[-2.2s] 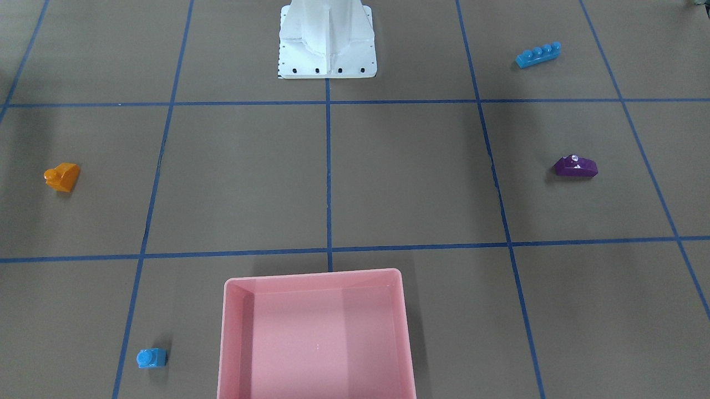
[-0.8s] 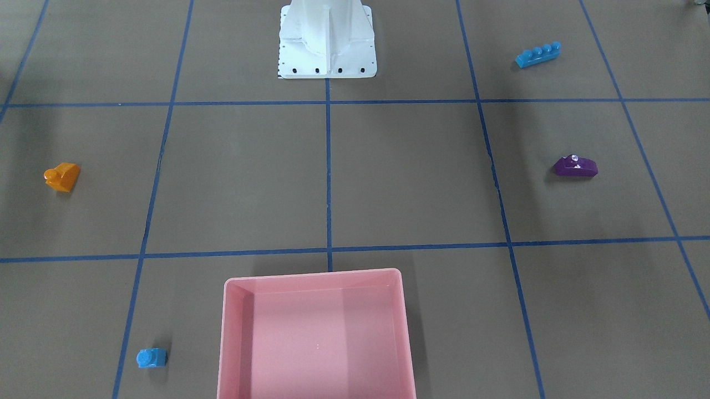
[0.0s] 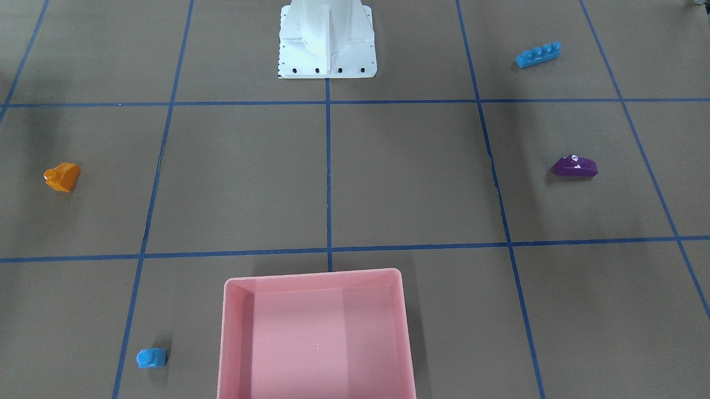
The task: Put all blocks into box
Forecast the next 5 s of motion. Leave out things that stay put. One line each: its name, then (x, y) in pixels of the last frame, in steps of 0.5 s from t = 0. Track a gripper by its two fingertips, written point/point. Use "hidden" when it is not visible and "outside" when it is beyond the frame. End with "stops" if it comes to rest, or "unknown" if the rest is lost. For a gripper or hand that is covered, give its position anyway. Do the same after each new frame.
orange block: (62, 176) (62, 176) (62, 176) (73, 185) (87, 196) (109, 212) (210, 279) (251, 305) (292, 330) (299, 335) (299, 335)
robot's left gripper: outside outside outside outside outside/(703, 123) outside/(677, 128) (674, 143)/(644, 142) (636, 149)/(611, 159) (619, 154)/(596, 170) (607, 156)/(587, 176) (589, 151)/(573, 175)
robot's right gripper: (1, 160)/outside (52, 177)/(11, 183) (74, 181)/(34, 185) (75, 182)/(50, 185) (69, 179)/(54, 181) (116, 220)/(98, 219) (213, 291)/(195, 286) (270, 339)/(253, 332) (289, 344)/(248, 328) (245, 350)/(200, 330) (154, 348)/(111, 330)

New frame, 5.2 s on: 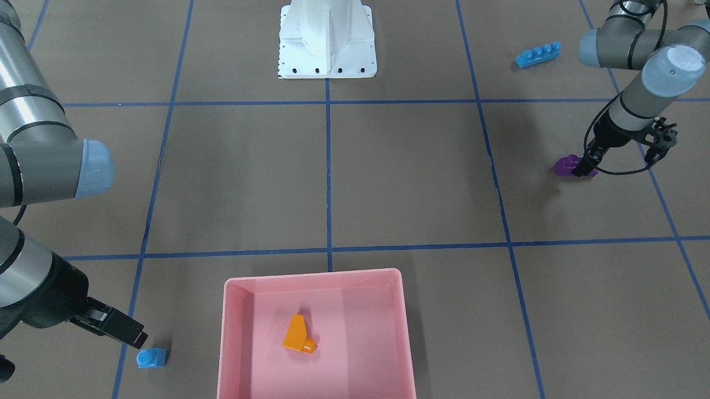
purple block: (576, 167) (573, 169) (570, 171) (559, 180) (515, 201) (456, 237) (421, 283) (386, 329) (360, 341) (352, 332) (349, 326)
small blue block: (152, 358) (152, 358) (152, 358) (152, 358) (152, 358) (152, 358) (152, 358) (152, 358) (154, 361) (188, 373) (227, 384)
robot's left gripper: (591, 149)/(576, 174) (584, 150)/(570, 175) (570, 162)/(562, 176) (546, 172)/(541, 182) (498, 191)/(491, 202) (429, 220)/(418, 233) (379, 286)/(366, 301) (371, 313)/(358, 328) (363, 311)/(343, 330) (383, 297)/(345, 331) (465, 250)/(432, 274)
robot's right gripper: (143, 342)/(100, 325) (90, 350)/(44, 335) (60, 355)/(15, 340) (94, 342)/(49, 329) (142, 334)/(98, 325) (159, 356)/(113, 348) (168, 356)/(124, 348) (174, 360)/(132, 353) (168, 363)/(151, 360) (186, 385)/(167, 381) (260, 365)/(241, 360)

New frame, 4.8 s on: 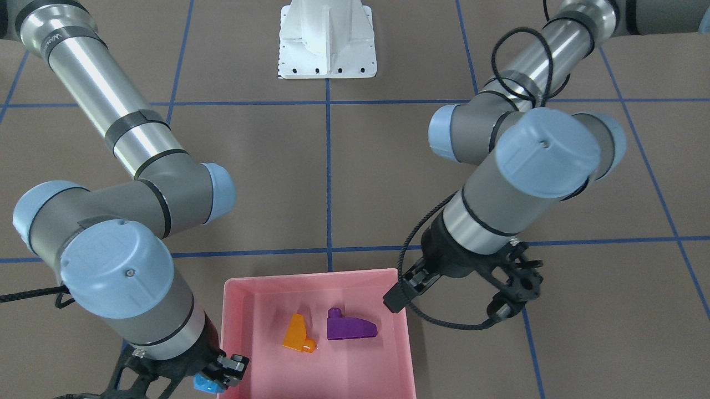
small blue block: (211, 381) (247, 387) (269, 391) stops
robot's left gripper: (422, 277)/(387, 307) (509, 213)/(479, 226) (573, 133)/(540, 132) (618, 98)/(580, 86) (591, 93)/(557, 75) (568, 88)/(539, 67) (568, 85)/(541, 63) (561, 72)/(539, 49) (548, 69)/(528, 48) (542, 65)/(524, 46) (532, 58)/(525, 50)
robot's right gripper: (224, 381)/(205, 376) (290, 350)/(265, 344) (298, 316)/(247, 306) (189, 248)/(142, 243) (45, 179)/outside outside outside outside outside stops

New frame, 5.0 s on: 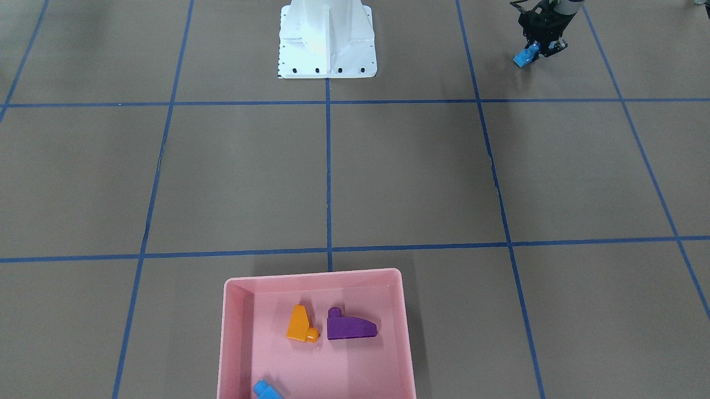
long blue block: (531, 52) (521, 42) (500, 50) (477, 60) (424, 113) (405, 195) (388, 280) (373, 352) (366, 365) stops
green block: hidden hidden hidden hidden hidden hidden hidden (35, 212) (170, 280) (207, 306) (245, 333)
robot's left gripper: (532, 58)/(524, 50) (521, 50)/(513, 42) (503, 50)/(494, 40) (472, 73)/(463, 62) (425, 121)/(413, 110) (366, 205)/(349, 198) (363, 306)/(344, 306) (394, 343)/(363, 347) (429, 311)/(382, 312) (482, 250)/(443, 246) (524, 233)/(486, 227)
robot's right gripper: outside outside outside outside outside outside outside (32, 221)/(15, 221) (183, 292)/(165, 289) (272, 324)/(255, 319) (290, 333)/(252, 319)

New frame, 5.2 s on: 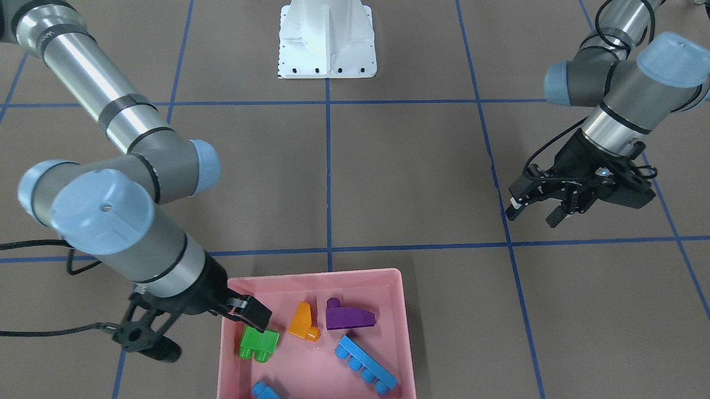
robot's left gripper: (546, 226)/(508, 219) (609, 210)/(566, 203) (667, 187)/(621, 180) outside/(673, 155) outside/(696, 144) outside/(697, 136) outside/(696, 136) outside/(695, 134) outside/(694, 127) outside/(695, 129) outside/(695, 135)
robot's right gripper: (265, 326)/(222, 311) (76, 291)/(38, 283) outside outside outside outside outside outside outside outside outside

